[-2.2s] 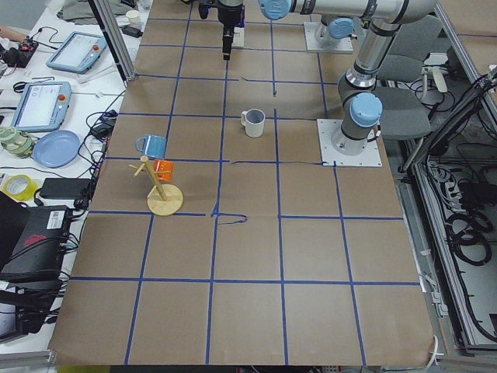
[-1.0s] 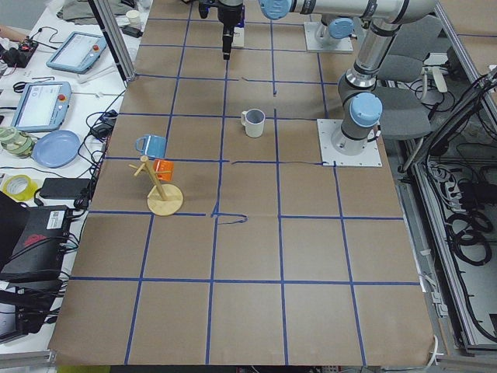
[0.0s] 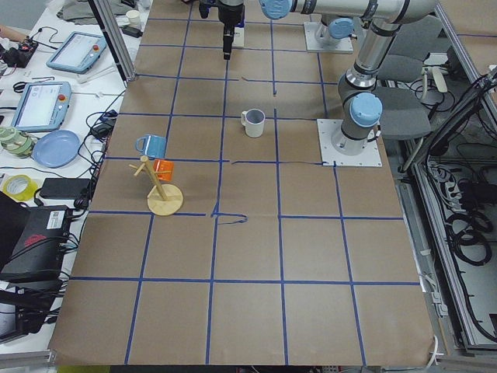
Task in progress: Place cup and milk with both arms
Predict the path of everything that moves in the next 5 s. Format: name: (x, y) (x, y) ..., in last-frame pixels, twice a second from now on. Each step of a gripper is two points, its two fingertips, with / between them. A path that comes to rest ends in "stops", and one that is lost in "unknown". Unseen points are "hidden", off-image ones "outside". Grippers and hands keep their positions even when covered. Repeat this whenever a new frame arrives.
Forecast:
white mug: (253, 123) (253, 123) (253, 123) (253, 123) (253, 123) (253, 123) (253, 123) (253, 123) (253, 123) (253, 123) (242, 107)
right gripper: (227, 60)/(228, 55) (227, 60)/(228, 55) (227, 60)/(228, 55) (227, 60)/(228, 55) (227, 60)/(228, 55) (229, 68)/(230, 63) (236, 89)/(236, 84) (243, 111)/(243, 106) (249, 121)/(248, 116) (254, 132)/(254, 125) (244, 114)/(243, 108)

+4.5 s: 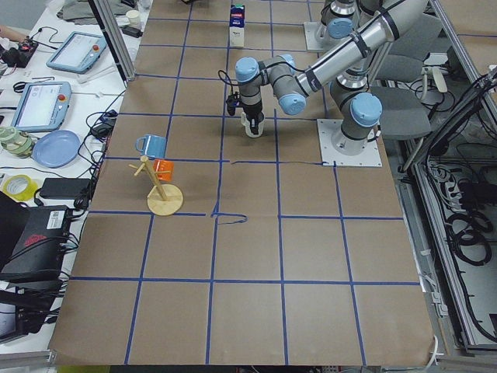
white mug: (253, 123) (242, 106) (231, 90) (221, 74) (227, 69) (230, 69) (230, 71) stops
blue and white milk carton: (237, 26) (237, 26) (237, 26) (237, 26) hidden hidden hidden hidden hidden (231, 27) (224, 37)
right gripper: (255, 132)/(254, 126) (244, 114)/(243, 108) (232, 95)/(232, 90) (223, 78)/(223, 73) (229, 73)/(229, 68) (230, 72)/(230, 67) (229, 74)/(229, 67) (227, 75)/(227, 68) (224, 70)/(224, 64) (222, 66)/(222, 61) (224, 66)/(224, 61)
left gripper: outside outside outside outside outside outside outside (237, 17)/(237, 11) (234, 16)/(234, 10) (230, 17)/(230, 11) (223, 28)/(223, 22)

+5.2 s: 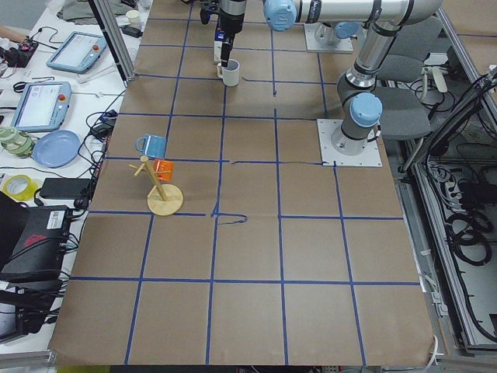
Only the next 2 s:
blue and white milk carton: (221, 43) (224, 47) (227, 52) stops
left gripper: (220, 33)/(220, 27) (223, 37)/(223, 30) (226, 40)/(226, 33) (228, 40)/(228, 34) (228, 36)/(228, 30)

